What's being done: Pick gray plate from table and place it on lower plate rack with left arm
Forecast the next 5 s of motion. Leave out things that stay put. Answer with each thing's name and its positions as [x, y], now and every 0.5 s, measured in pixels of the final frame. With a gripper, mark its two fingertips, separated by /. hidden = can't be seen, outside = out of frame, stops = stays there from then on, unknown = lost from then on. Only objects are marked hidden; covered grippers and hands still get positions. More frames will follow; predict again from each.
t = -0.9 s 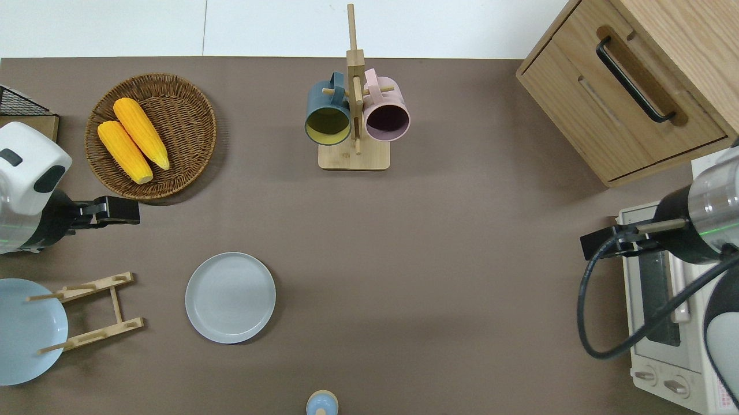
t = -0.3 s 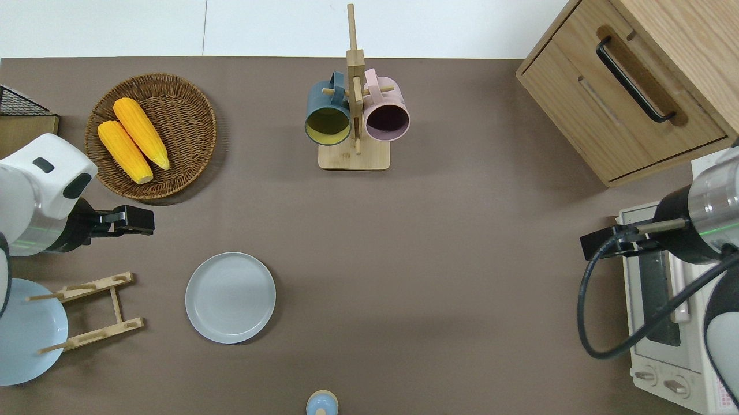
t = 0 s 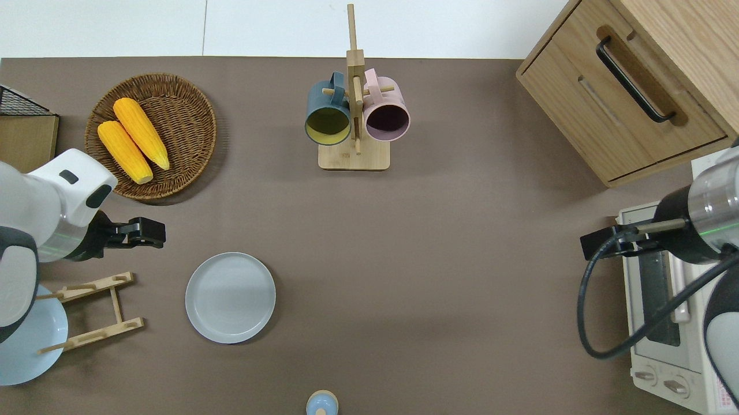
gray plate: [231, 297] [231, 297] [231, 297] [231, 297] [231, 297] [227, 282] [216, 270] [153, 283] [91, 296] [42, 308] [53, 316]
robot's left gripper: [160, 243]/[105, 253] [184, 263]/[136, 272] [200, 277]/[157, 286] [208, 295]/[166, 303] [201, 301]/[182, 305] [194, 298]/[190, 299] [173, 278]/[172, 278] [115, 285]/[113, 285] [16, 304]/[14, 305] outside outside

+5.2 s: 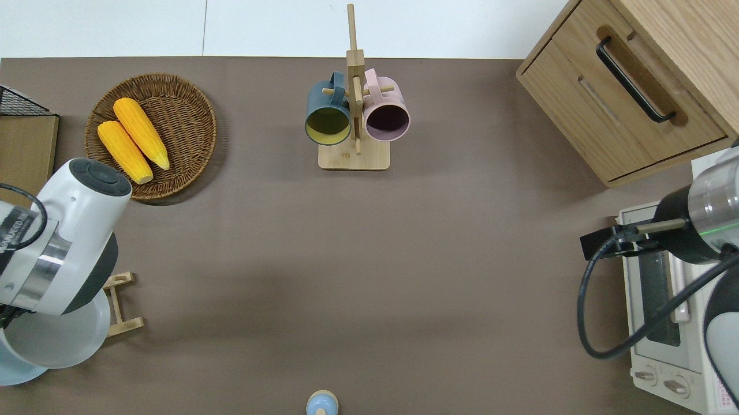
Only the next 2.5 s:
gray plate: [57, 319] [66, 316] [75, 313] [82, 310] stops
robot's left gripper: outside [28, 318]/[26, 318] [59, 313]/[21, 322] [124, 270]/[66, 290] [157, 232]/[104, 263] [147, 210]/[94, 237]

